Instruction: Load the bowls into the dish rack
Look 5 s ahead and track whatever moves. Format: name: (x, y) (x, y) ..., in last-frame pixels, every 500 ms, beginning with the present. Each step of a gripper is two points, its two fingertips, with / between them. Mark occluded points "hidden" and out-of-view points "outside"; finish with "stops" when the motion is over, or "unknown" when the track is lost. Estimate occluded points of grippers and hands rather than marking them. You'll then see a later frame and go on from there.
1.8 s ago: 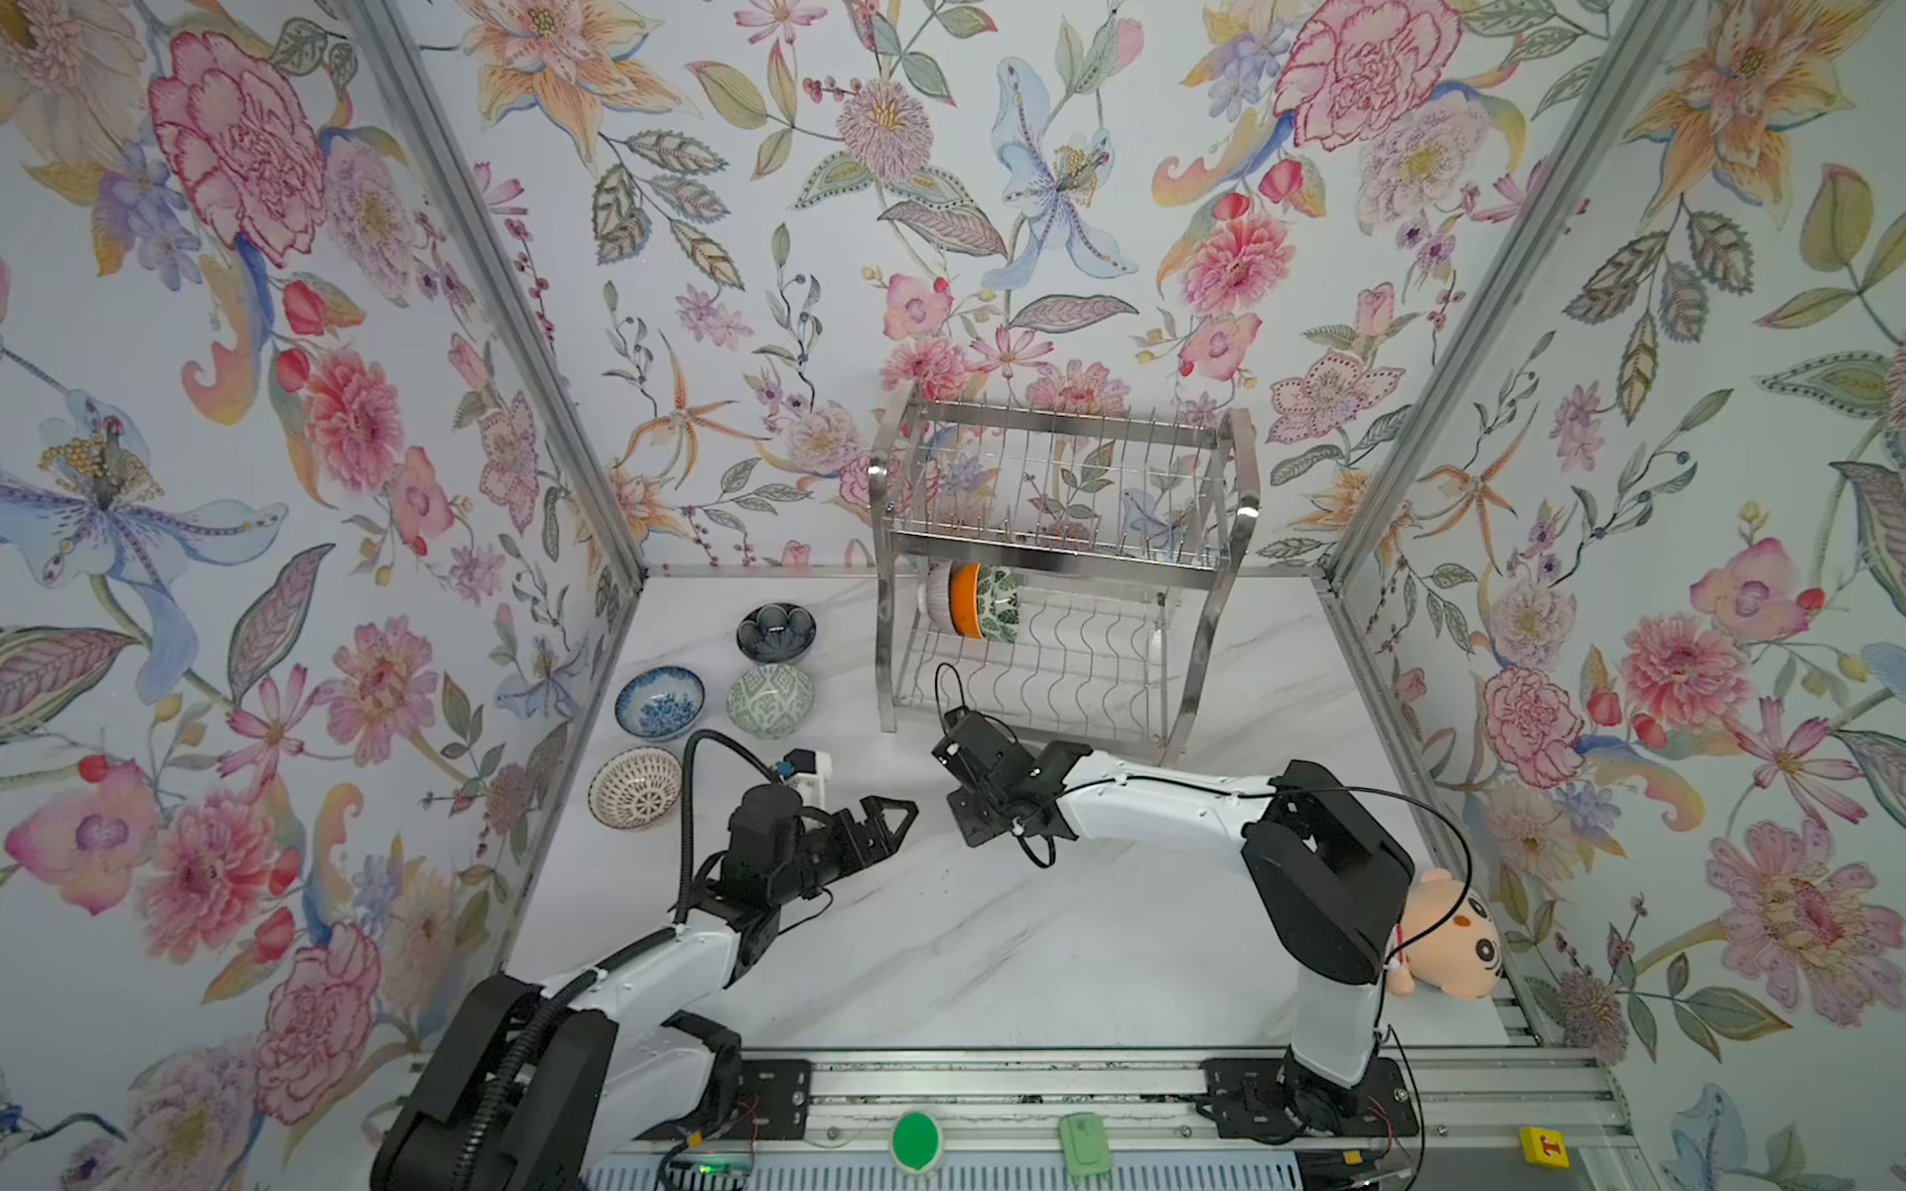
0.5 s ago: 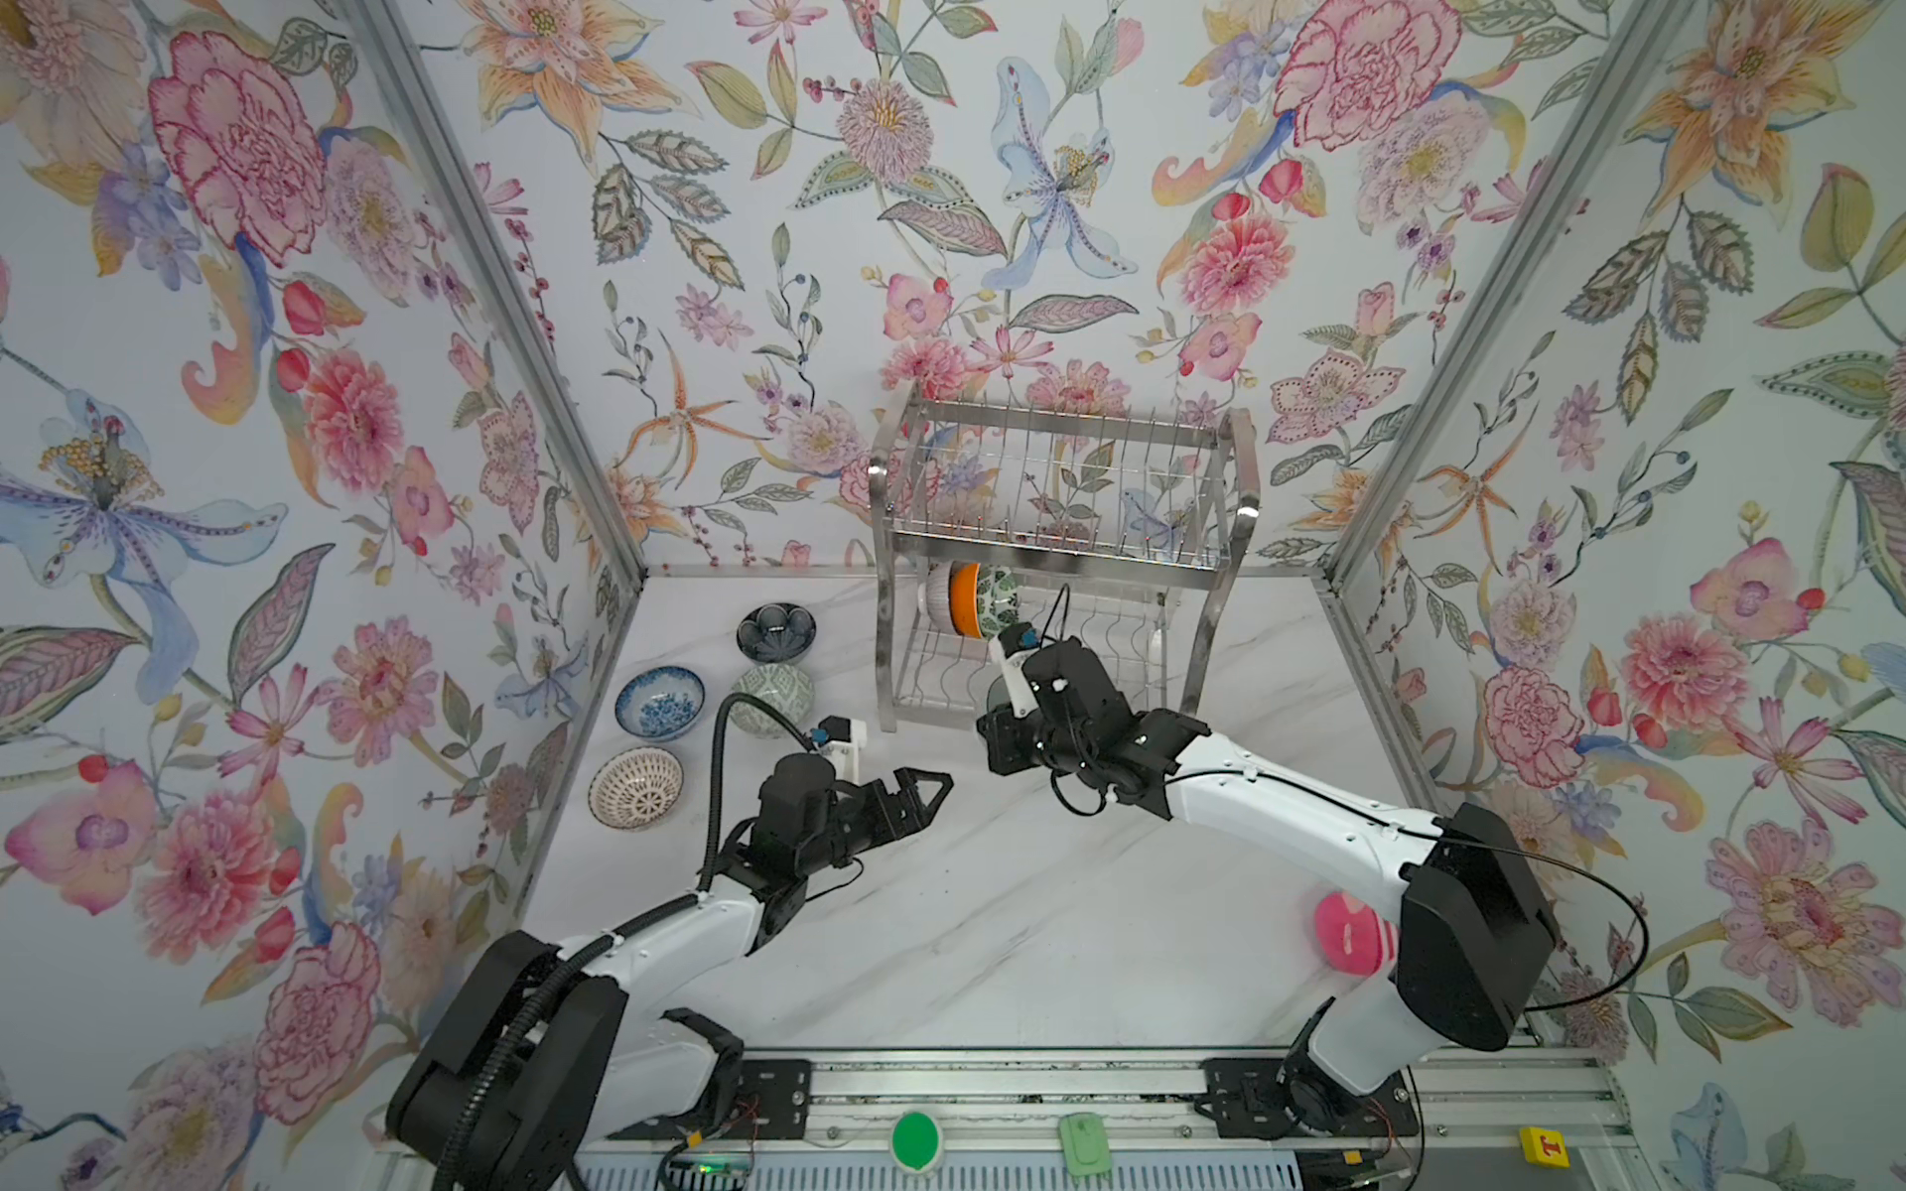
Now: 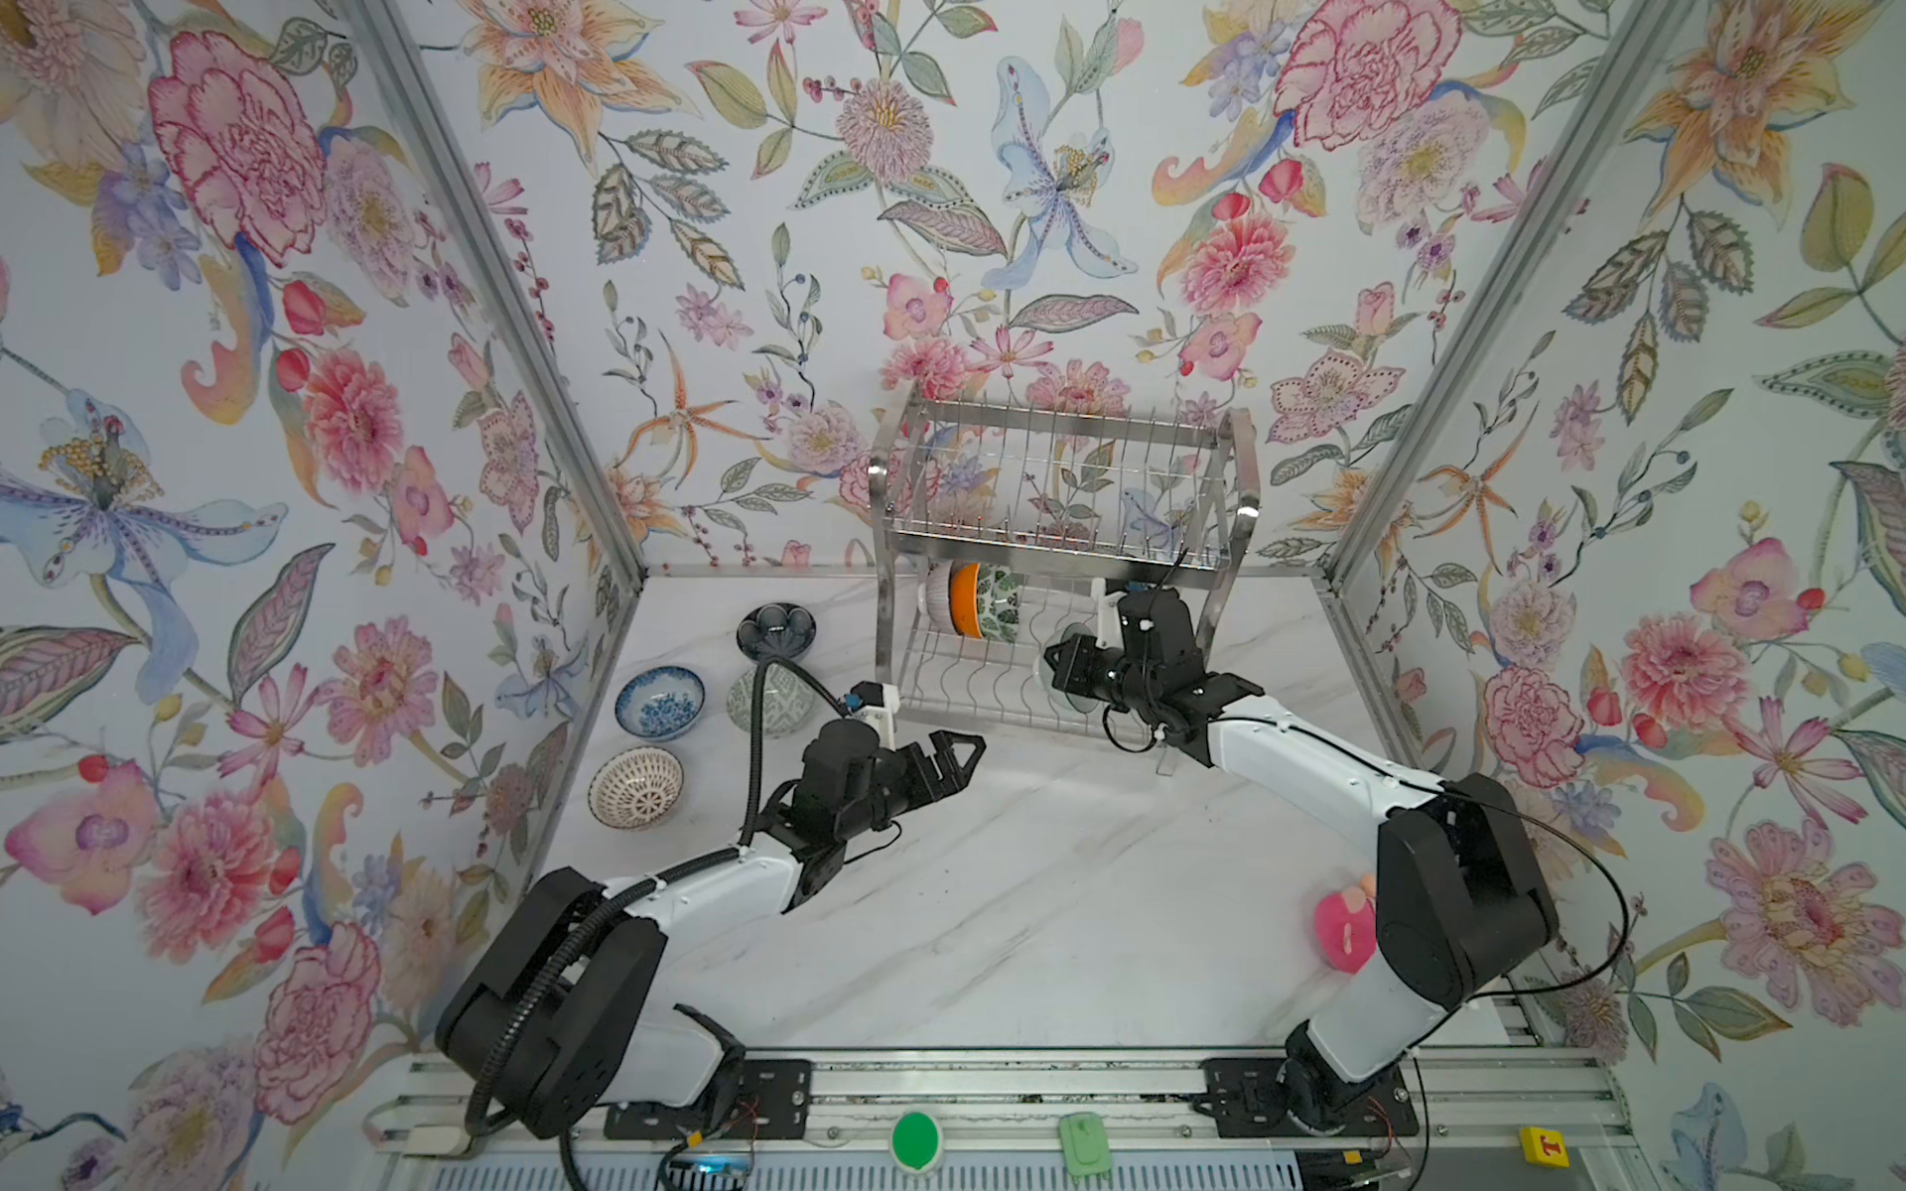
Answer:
pale green bowl: (1060, 658) (1050, 644) (1040, 632) (1029, 620) (1024, 612) stops
left gripper: (986, 741)/(965, 783) (1005, 692)/(990, 732) (1022, 674)/(1008, 709) (1023, 680)/(1011, 712) (1018, 682)/(1006, 712) stops
right gripper: (1045, 652)/(1054, 682) (1034, 635)/(1046, 659) (1034, 613)/(1047, 638) (1024, 597)/(1039, 627) stops

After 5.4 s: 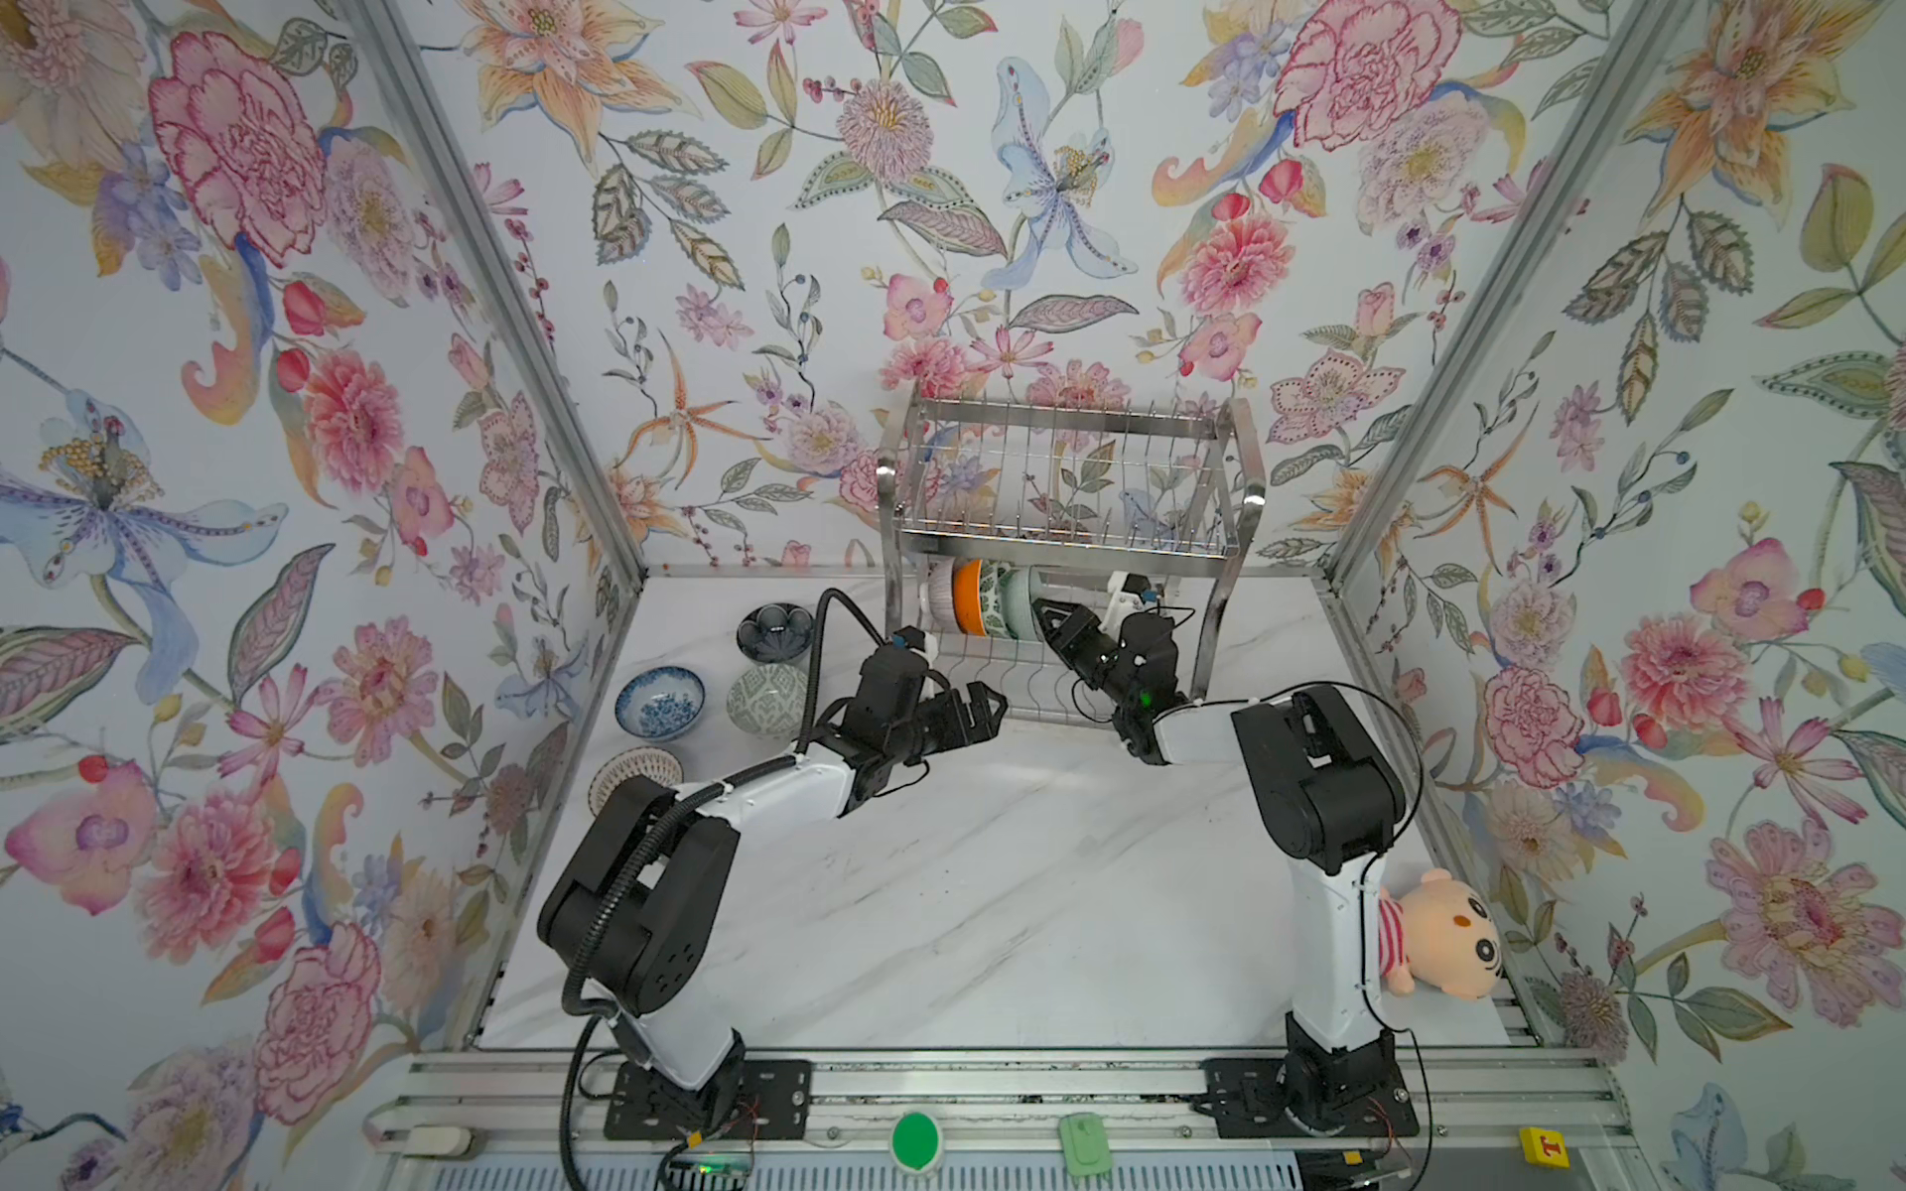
left gripper: (1007, 697)/(995, 732) (995, 718)/(980, 756) (968, 727)/(959, 768) (920, 707)/(914, 748) (872, 688)/(870, 727) (842, 678)/(842, 716) (838, 692)/(835, 728) (835, 704)/(830, 740) (866, 714)/(860, 753) (927, 737)/(919, 782) (1008, 768)/(998, 816)
right gripper: (1030, 601)/(1045, 634) (1030, 613)/(1048, 655) (998, 646)/(1024, 694) (970, 684)/(996, 735) (943, 722)/(967, 776) (928, 746)/(952, 803) (938, 753)/(962, 811) (944, 753)/(970, 815) (938, 775)/(977, 835) (961, 796)/(1012, 858) (1019, 812)/(1067, 872)

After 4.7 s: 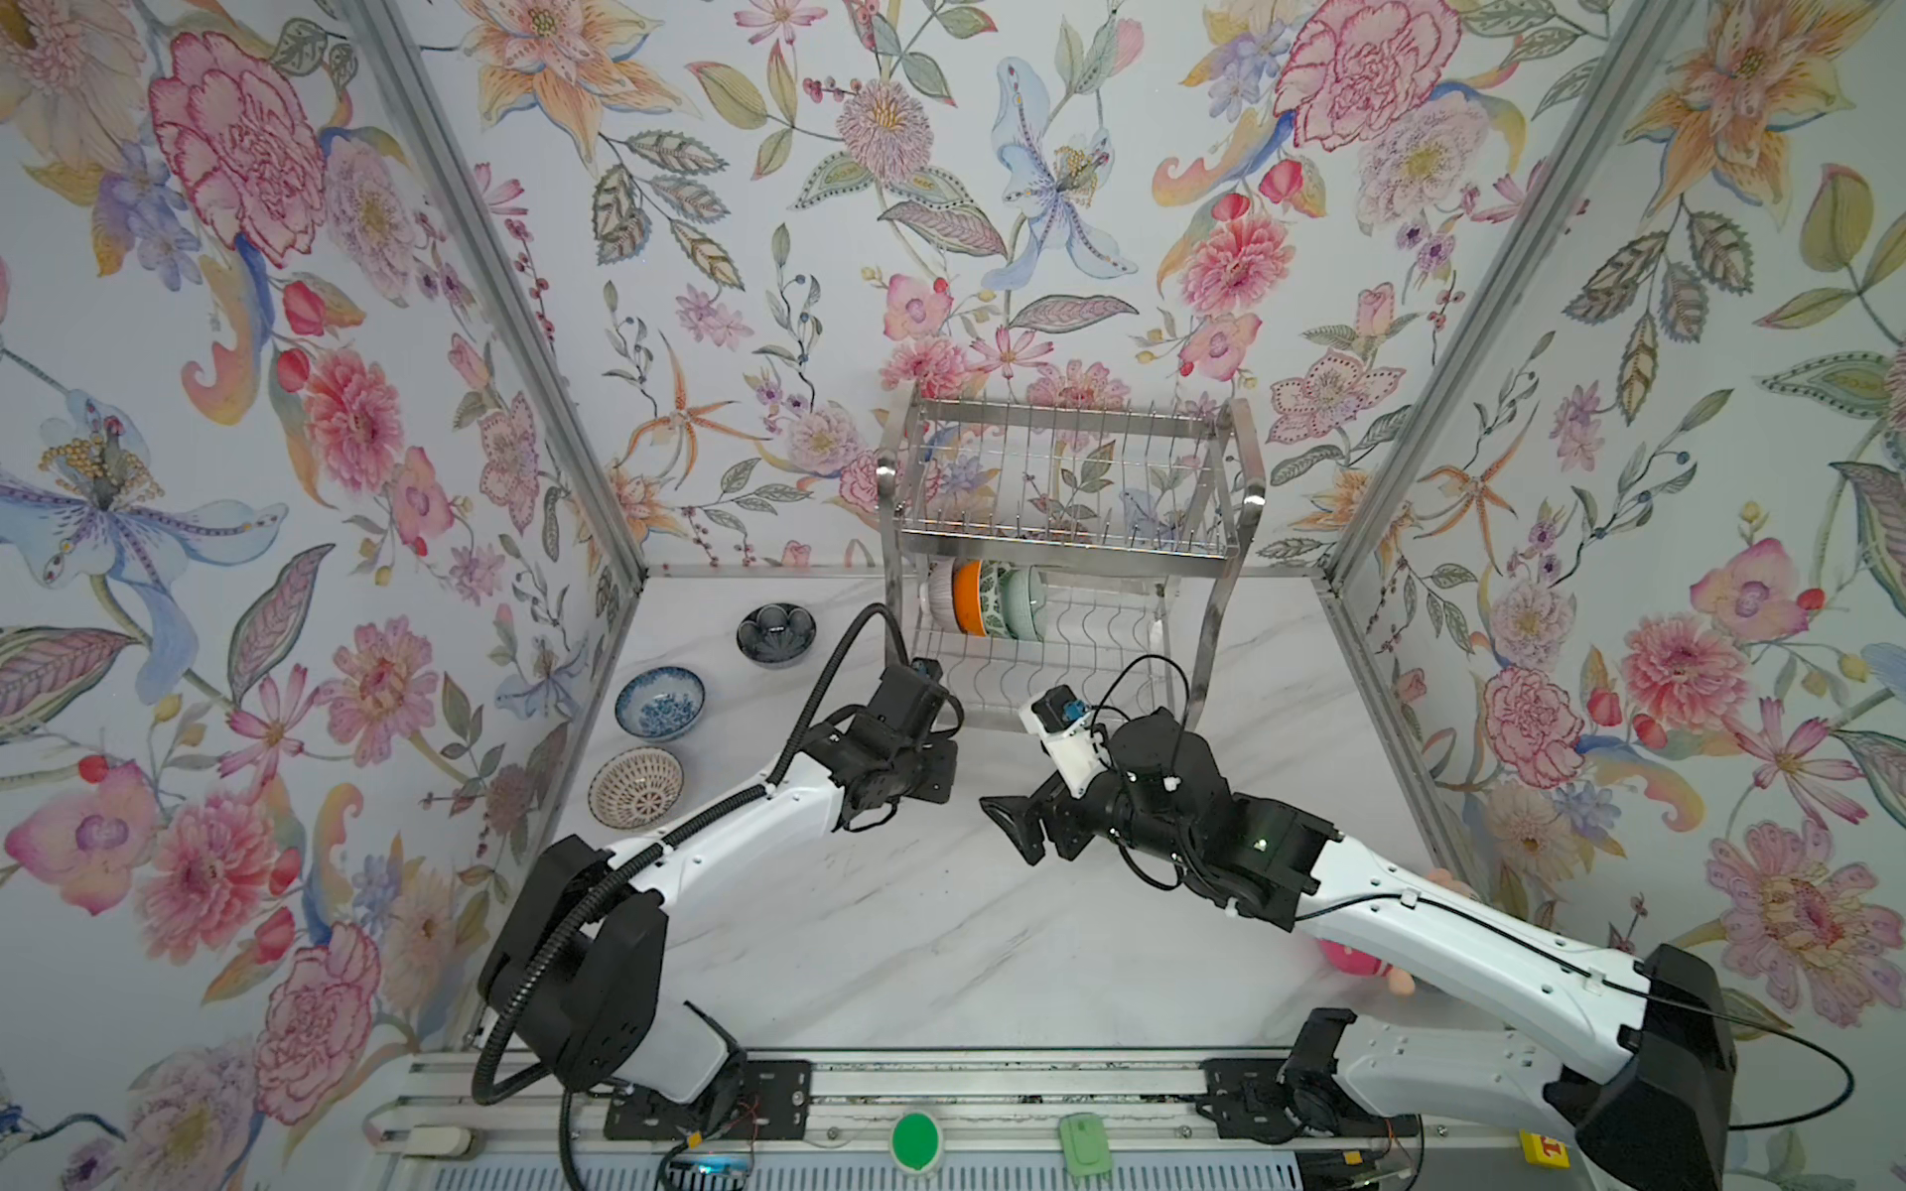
left gripper: (953, 750)/(944, 798) (1045, 780)/(1033, 828) (1059, 769)/(1047, 819) (1073, 759)/(1061, 811) (1068, 754)/(1056, 806) (989, 771)/(972, 817) (909, 789)/(889, 828) (890, 792)/(873, 831) (906, 787)/(886, 827) (926, 780)/(902, 822) (986, 752)/(960, 792)
right gripper: (980, 801)/(1033, 863) (1045, 819)/(1090, 878) (1059, 802)/(1100, 860) (1073, 785)/(1109, 842) (1073, 772)/(1105, 828) (1018, 777)/(1044, 829) (964, 782)/(983, 830) (943, 779)/(961, 827) (953, 767)/(970, 814) (968, 753)/(983, 801) (1014, 694)/(1024, 736)

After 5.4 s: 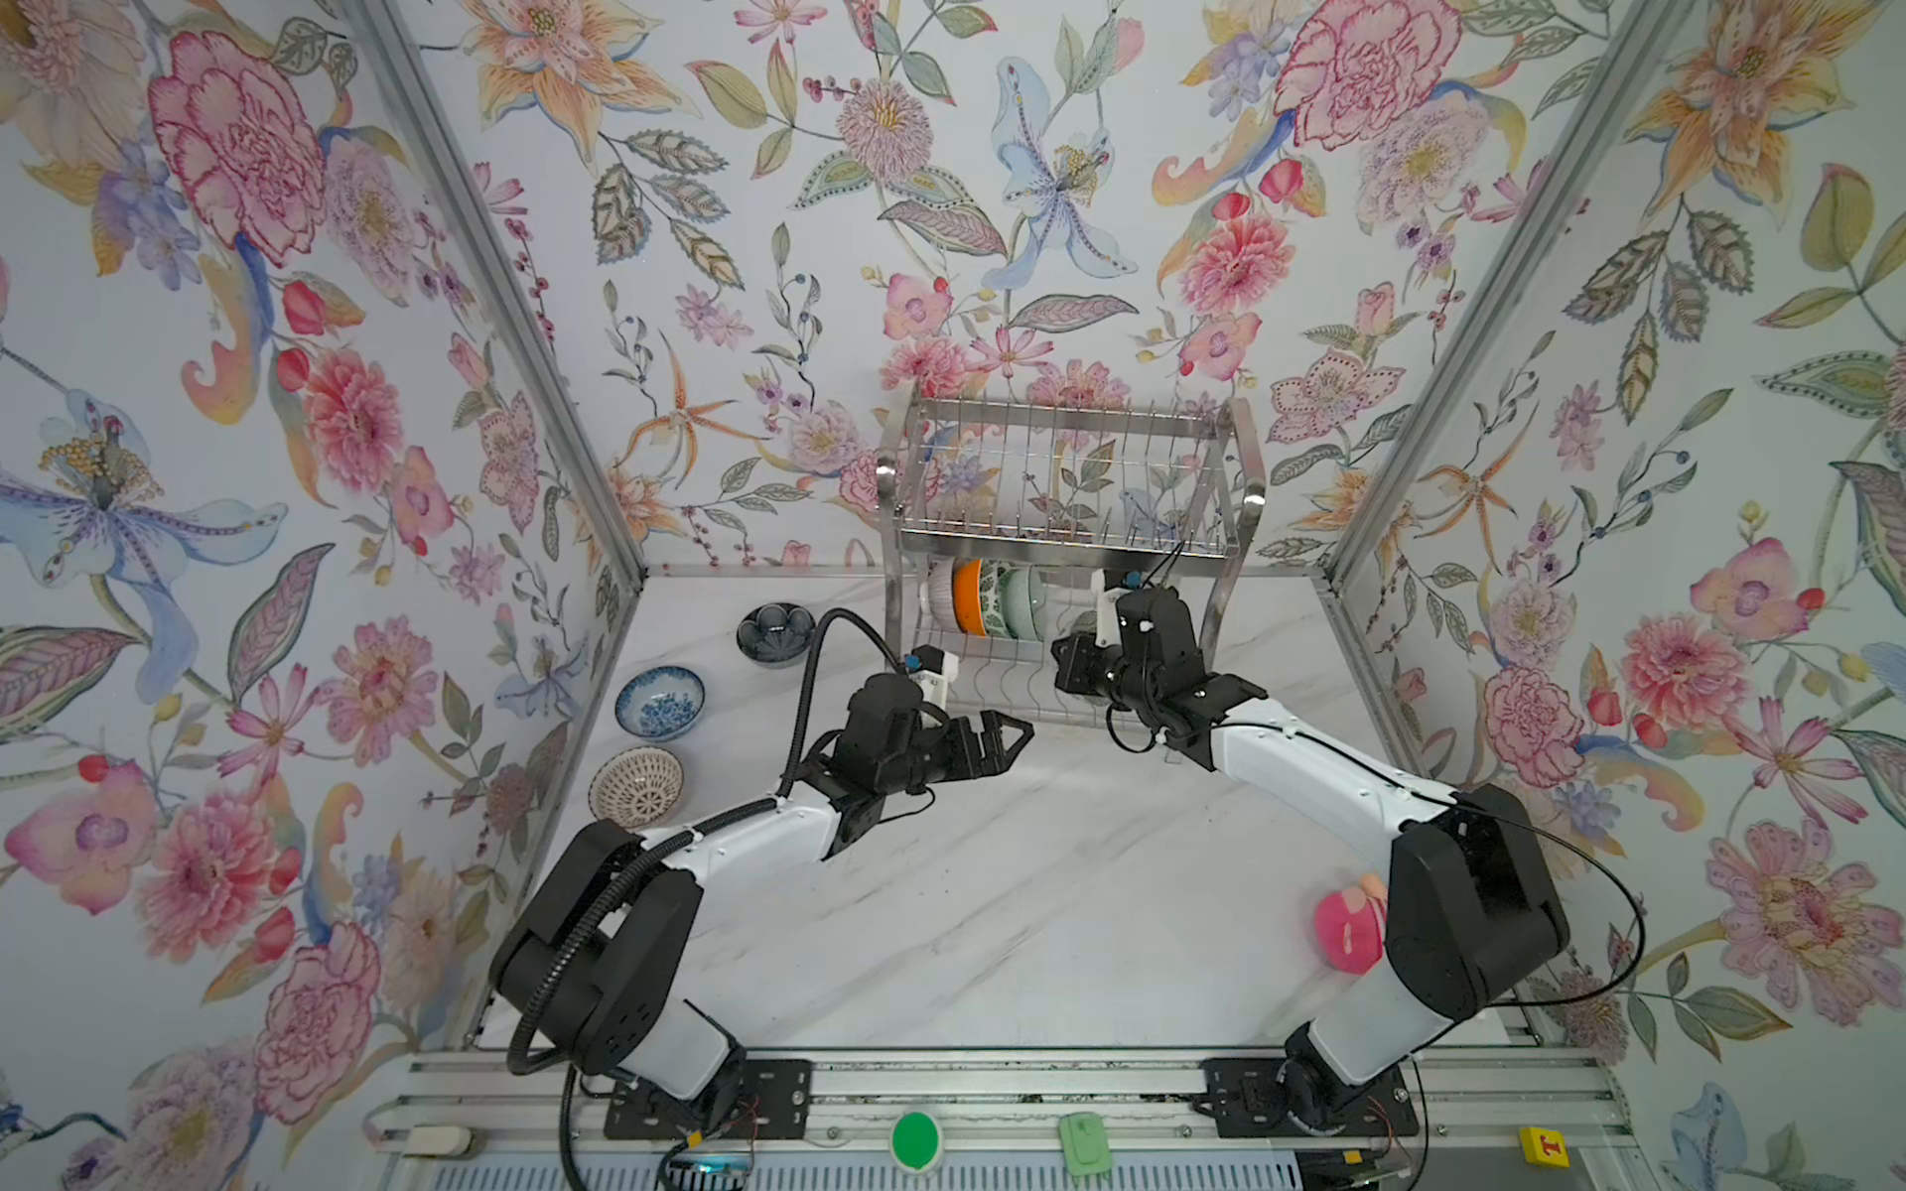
green patterned bowl: (1072, 652) (1066, 640) (1060, 625) (1057, 613) stops
left gripper: (1033, 729)/(1007, 768) (1048, 712)/(1024, 747) (1057, 697)/(1033, 732) (1060, 685)/(1036, 718) stops
right gripper: (1051, 646)/(1057, 685) (1048, 631)/(1051, 667) (1045, 607)/(1045, 643) (1051, 590)/(1054, 625) (1043, 576)/(1052, 614) (1040, 572)/(1051, 613) (1039, 566)/(1051, 610) (1039, 566)/(1051, 610) (1041, 576)/(1056, 619) stops

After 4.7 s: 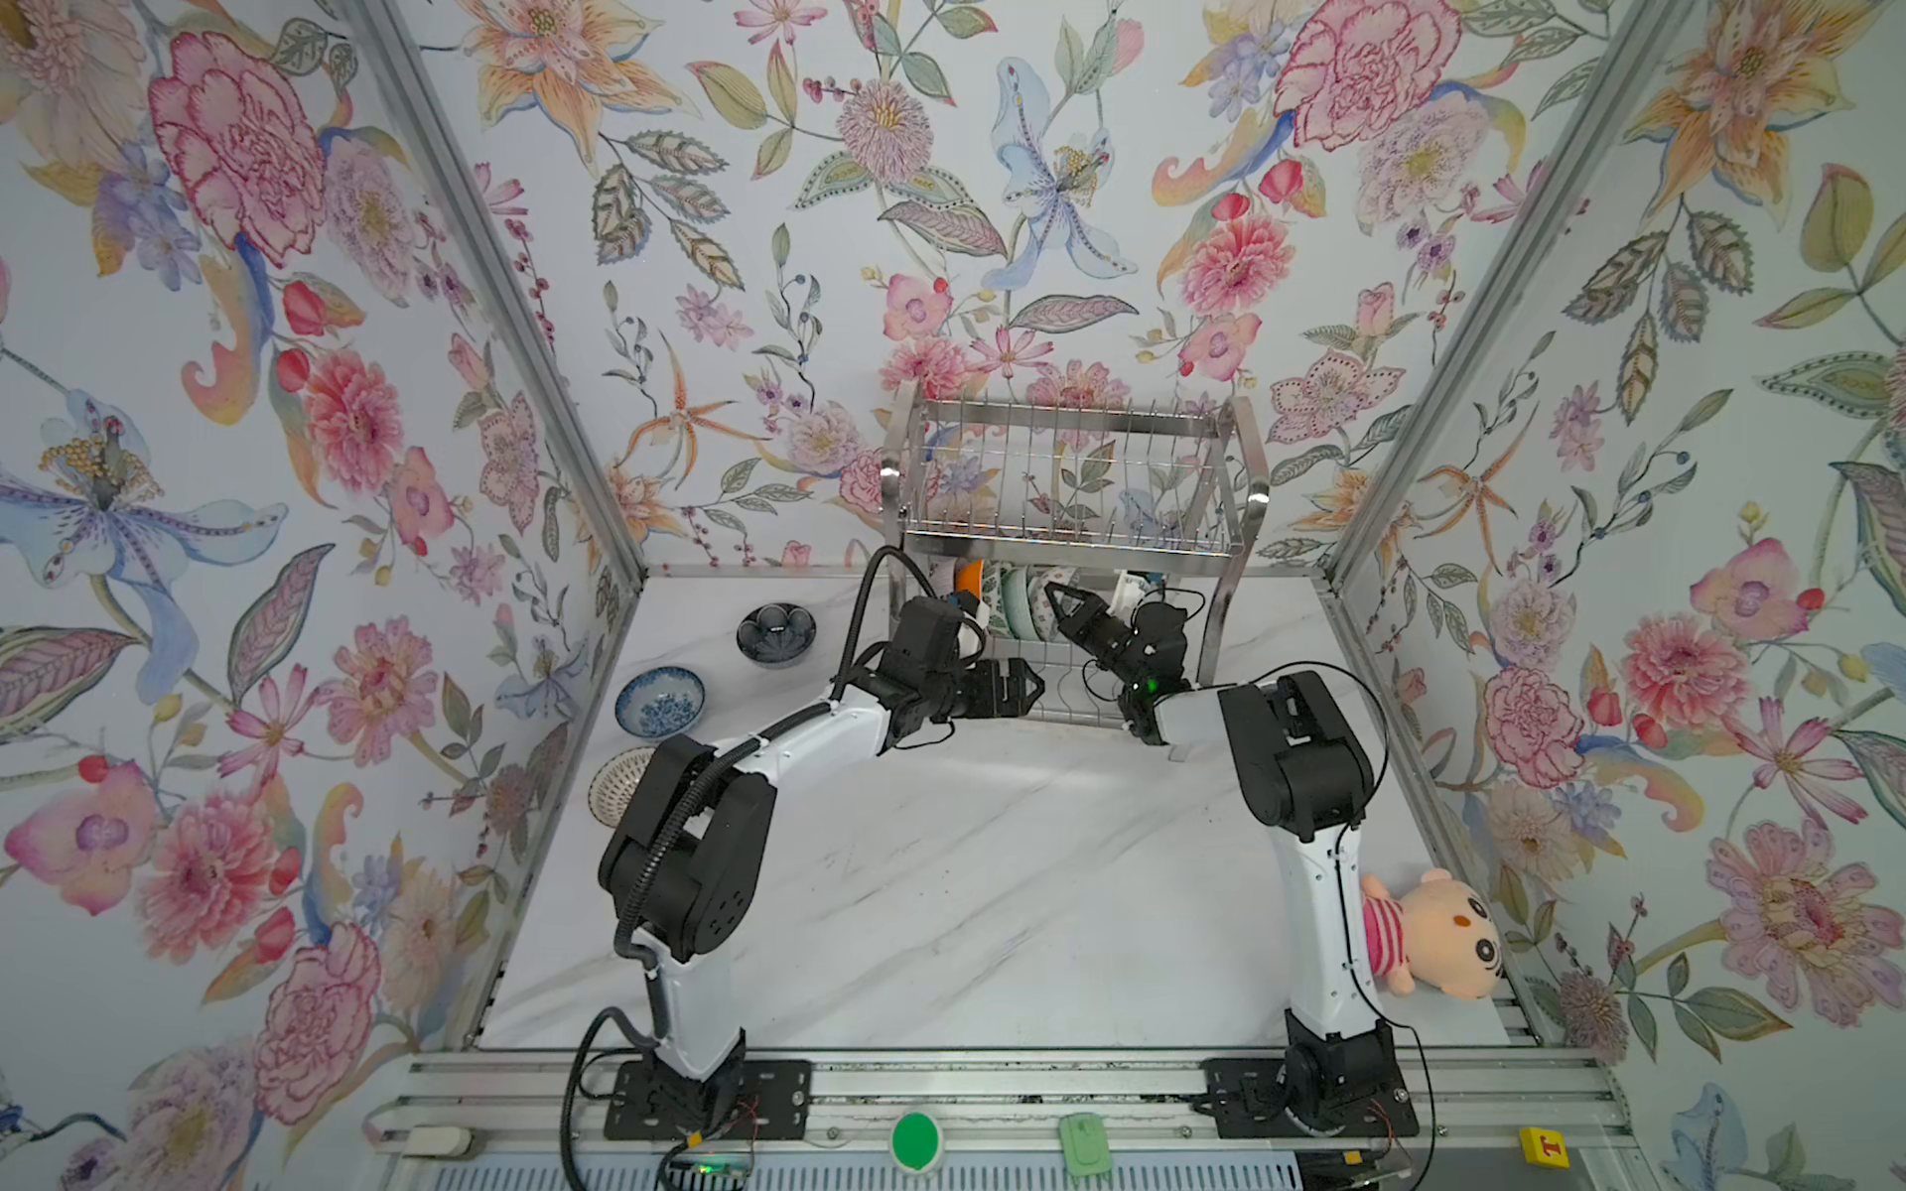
left gripper: (1045, 685)/(1024, 712) (1045, 685)/(1024, 712) (1045, 685)/(1024, 714) (1043, 685)/(1024, 715) (1042, 683)/(1024, 712) (1038, 684)/(1020, 714) (1034, 687)/(1016, 719) (1024, 691)/(1005, 726) (1009, 696)/(988, 736) (953, 701)/(940, 747) (843, 694)/(845, 743)
right gripper: (1045, 584)/(1060, 625) (1048, 586)/(1060, 625) (1048, 589)/(1060, 627) (1046, 592)/(1060, 628) (1047, 586)/(1062, 626) (1048, 586)/(1063, 627) (1046, 589)/(1063, 630) (1047, 594)/(1065, 635) (1049, 604)/(1068, 646) (1032, 655)/(1062, 704) (981, 709)/(1024, 764)

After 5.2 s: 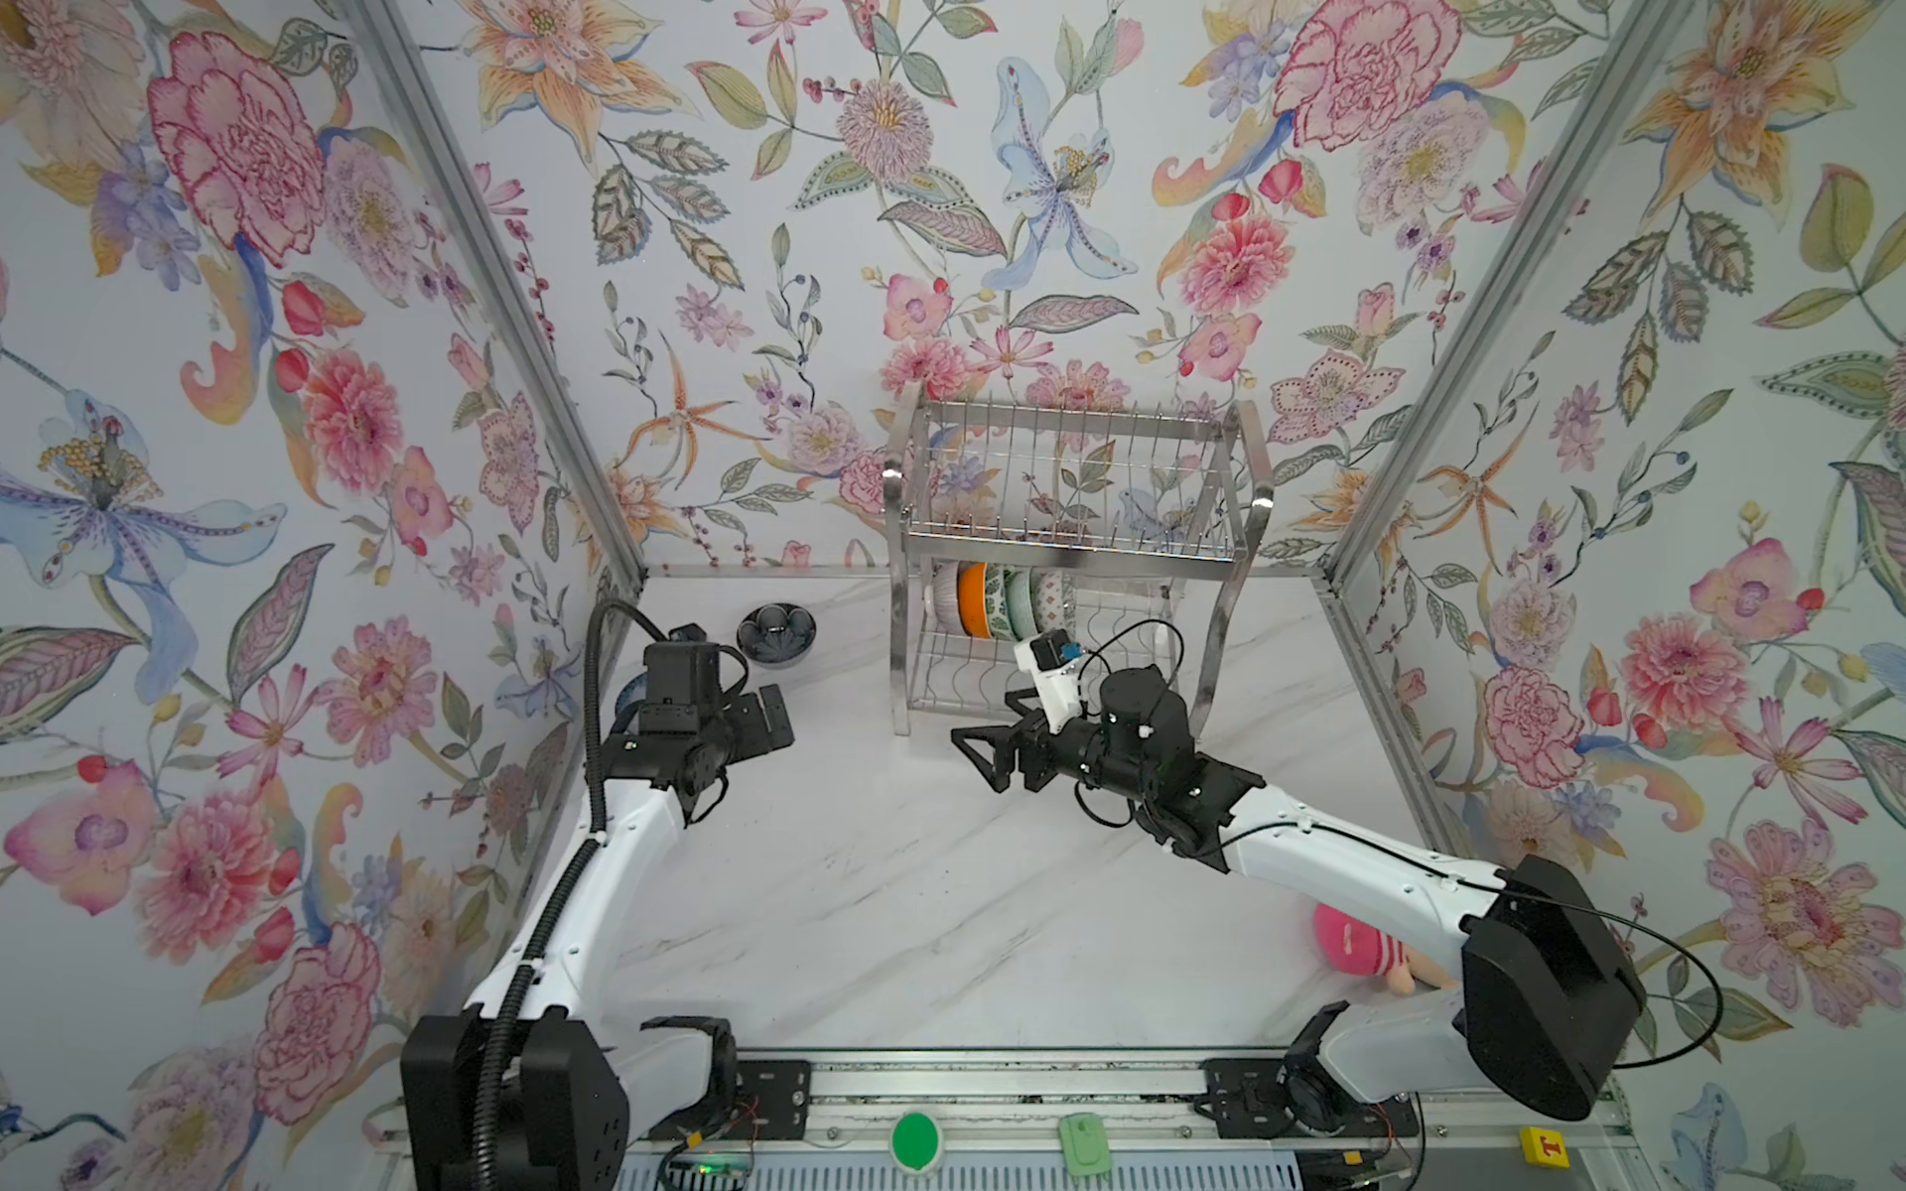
left gripper: (777, 691)/(789, 741) (757, 713)/(767, 761) (737, 735)/(744, 780) (721, 752)/(727, 794) (749, 751)/(754, 795) (880, 766)/(879, 811) (1024, 774)/(1015, 822) (1054, 774)/(1048, 822) (1057, 774)/(1051, 822) (1016, 727)/(1001, 774) (908, 768)/(890, 813)
right gripper: (950, 732)/(1001, 789) (918, 747)/(968, 802) (886, 762)/(935, 815) (862, 775)/(910, 825) (886, 771)/(932, 822) (979, 741)/(1020, 798) (1057, 734)/(1092, 793) (1091, 750)/(1120, 807) (1098, 753)/(1127, 809) (1090, 756)/(1123, 813) (1004, 792)/(1024, 843)

